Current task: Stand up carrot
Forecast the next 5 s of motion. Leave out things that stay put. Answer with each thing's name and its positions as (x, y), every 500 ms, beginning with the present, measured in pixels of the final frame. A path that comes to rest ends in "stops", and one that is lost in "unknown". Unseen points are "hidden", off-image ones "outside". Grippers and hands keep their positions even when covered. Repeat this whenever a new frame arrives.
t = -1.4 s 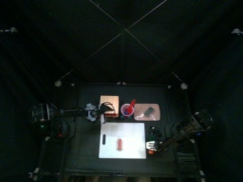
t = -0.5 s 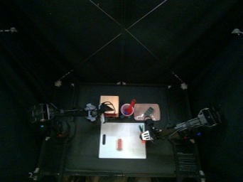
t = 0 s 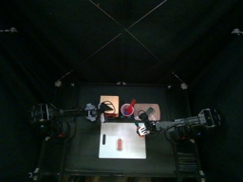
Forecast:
orange toy carrot with green leaves: (139, 131) (135, 129) (130, 128) (127, 127) (126, 127) stops
robot's left gripper: (112, 114) (112, 113) (112, 113) (112, 113) (110, 117) (110, 122) (114, 122) (117, 124) (119, 124) stops
robot's right gripper: (140, 130) (136, 127) (131, 127) (128, 129) (127, 128) stops

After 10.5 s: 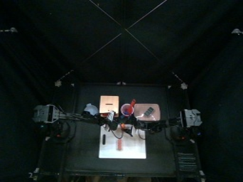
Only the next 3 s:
robot's left gripper: (119, 123) (119, 123) (119, 123) (119, 123) (118, 122) (116, 122) (114, 123)

